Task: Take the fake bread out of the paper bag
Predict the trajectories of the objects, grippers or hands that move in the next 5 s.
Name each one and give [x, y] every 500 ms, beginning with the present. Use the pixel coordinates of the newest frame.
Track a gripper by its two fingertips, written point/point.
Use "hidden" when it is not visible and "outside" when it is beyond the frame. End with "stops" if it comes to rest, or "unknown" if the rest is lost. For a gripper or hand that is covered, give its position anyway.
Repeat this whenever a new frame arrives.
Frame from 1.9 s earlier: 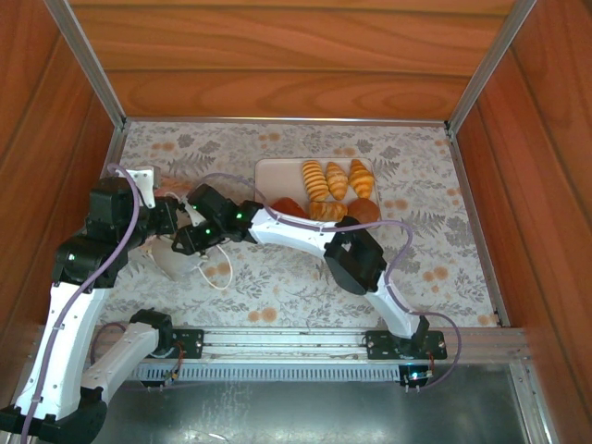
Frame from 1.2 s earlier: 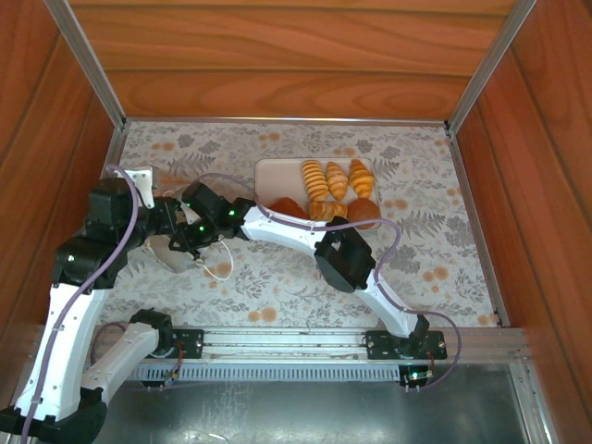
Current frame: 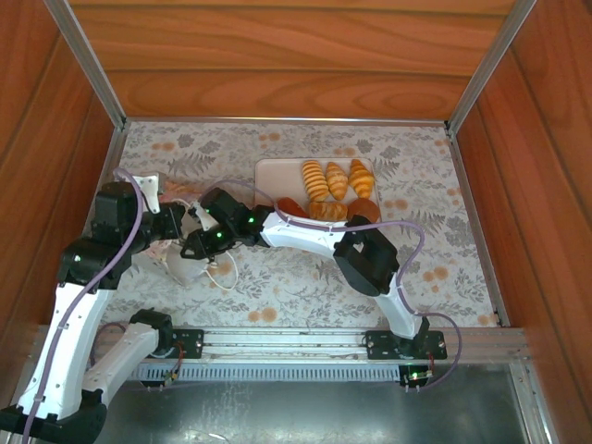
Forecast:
patterned paper bag: [170, 228] [170, 227] [168, 225] [167, 228] [170, 234] [174, 240] [179, 245] [181, 250] [178, 254] [176, 249] [178, 243]
metal tongs: [191, 244] [182, 241] [174, 241] [185, 247] [205, 254] [215, 257] [225, 259] [234, 269] [227, 282] [214, 277] [222, 273]
robot's left gripper: [184, 208]/[184, 208] [185, 210]/[185, 210] [188, 211]/[188, 211] [180, 212]/[181, 212] [183, 211]/[183, 211] [213, 216]/[214, 216] [192, 221]/[193, 221] [192, 223]/[192, 223] [199, 227]/[199, 227] [202, 230]/[202, 230] [193, 229]/[193, 229]
robot's right gripper: [183, 255]/[194, 252] [171, 254]/[183, 255] [163, 253]/[174, 255] [178, 256]/[185, 257] [196, 260]/[204, 260] [227, 264]/[236, 264] [217, 265]/[227, 265] [230, 278]/[240, 276] [221, 290]/[233, 286] [202, 289]/[214, 286] [220, 281]/[228, 279]

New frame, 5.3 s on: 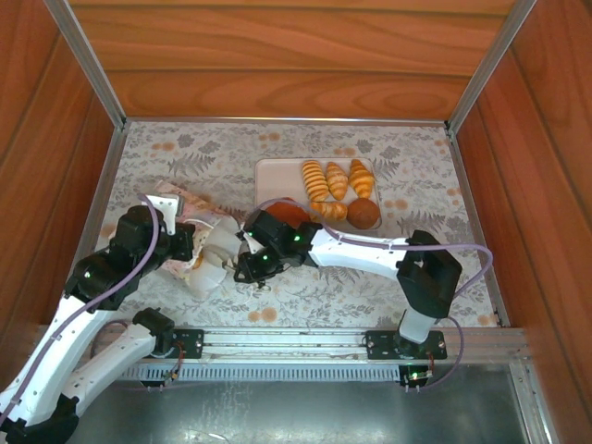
patterned paper bag: [180, 240] [176, 241] [174, 239] [174, 238] [174, 237] [179, 236] [177, 237] [174, 236] [173, 233] [168, 234] [167, 233]
oval golden bread loaf: [190, 254] [183, 253] [182, 253] [183, 250] [185, 248] [191, 246] [201, 248] [204, 247] [202, 247] [202, 251] [241, 234]
metal tongs: [237, 269] [239, 262] [224, 263] [218, 262] [209, 262] [211, 260] [225, 262] [223, 260] [215, 258] [224, 260] [266, 249]
robot's left gripper: [194, 226]/[194, 226] [200, 218]/[200, 218] [204, 215]/[204, 215] [202, 215]/[202, 215] [203, 213]/[203, 213] [197, 211]/[197, 211] [192, 211]/[192, 211] [203, 215]/[203, 215] [195, 214]/[195, 214] [186, 210]/[186, 210] [188, 209]/[188, 209]
robot's right gripper: [236, 279]/[245, 277] [236, 272]/[248, 266] [224, 276]/[237, 265] [222, 274]/[234, 262] [211, 275]/[226, 261] [216, 276]/[228, 264] [232, 277]/[245, 265] [230, 278]/[245, 263] [224, 272]/[236, 259] [235, 278]/[245, 265] [281, 270]/[292, 259]

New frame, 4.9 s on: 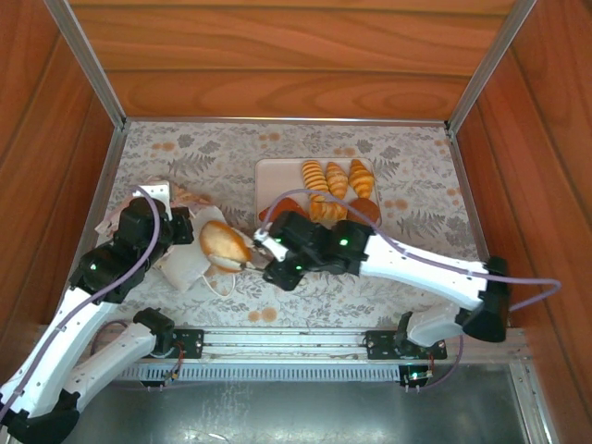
patterned paper bag: [166, 233] [169, 232] [169, 235] [168, 235] [167, 234] [166, 234] [166, 234] [166, 234] [173, 233] [179, 232] [181, 231]
oval golden bread loaf: [225, 246] [306, 184] [291, 179] hidden hidden hidden hidden hidden hidden [282, 182] [282, 182]
metal tongs: [252, 258] [322, 212] [298, 197] [287, 195] [276, 193] [270, 192] [270, 192] [269, 192] [319, 192] [368, 192] [392, 196]
robot's left gripper: [187, 209]/[187, 209] [201, 205]/[201, 205] [195, 209]/[195, 209] [201, 212]/[201, 212] [198, 213]/[198, 213] [198, 213]/[198, 213] [200, 214]/[200, 214] [199, 212]/[199, 212] [198, 210]/[198, 210] [199, 201]/[199, 201] [183, 186]/[184, 186]
robot's right gripper: [266, 276]/[276, 264] [320, 226]/[335, 223] [291, 207]/[306, 209] [269, 195]/[281, 202] [261, 190]/[274, 198] [261, 193]/[276, 203] [262, 195]/[275, 204] [261, 194]/[275, 207] [275, 187]/[288, 196] [342, 176]/[355, 184] [404, 205]/[416, 213]

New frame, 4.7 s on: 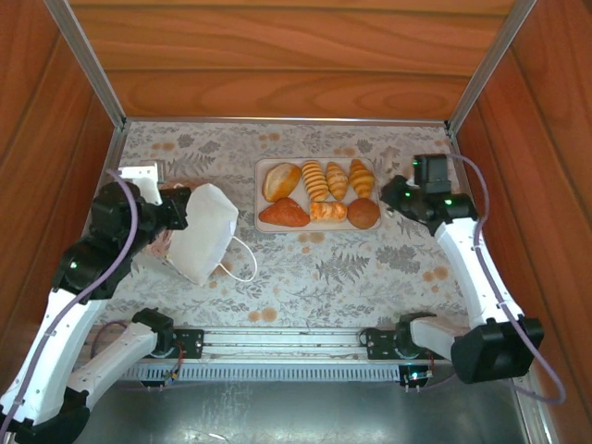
patterned paper bag: [181, 231] [181, 231] [180, 231] [179, 231] [181, 232] [179, 228] [179, 228] [179, 227] [192, 197] [195, 173] [199, 163]
metal tongs: [388, 191] [395, 198] [402, 205] [409, 212] [408, 217] stops
robot's left gripper: [189, 189]/[189, 189] [182, 186]/[182, 186] [184, 186]/[184, 186] [184, 186]/[184, 186] [185, 186]/[185, 186] [180, 180]/[180, 180] [180, 179]/[181, 179] [180, 178]/[180, 178] [172, 146]/[172, 146] [165, 107]/[165, 107] [157, 108]/[178, 102]
robot's right gripper: [381, 189]/[392, 197] [403, 209]/[415, 216] [399, 213]/[413, 218] [397, 223]/[415, 230] [397, 227]/[418, 235] [359, 190]/[374, 196] [254, 239]/[267, 242] [241, 251]/[245, 252] [235, 187]/[235, 187] [241, 141]/[241, 141] [242, 135]/[255, 136]

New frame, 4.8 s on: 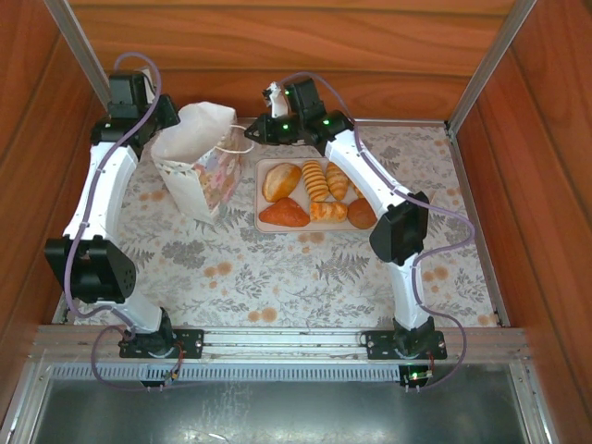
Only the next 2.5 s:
robot's left gripper: [166, 107]/[171, 105] [136, 100]/[173, 90] [111, 171]/[151, 158] [114, 232]/[149, 215] [125, 232]/[158, 219] [138, 207]/[171, 199]
robot's right gripper: [245, 134]/[248, 135] [253, 128]/[278, 125] [350, 154]/[390, 147] [397, 214]/[431, 219] [380, 204]/[411, 206] [371, 199]/[402, 198]

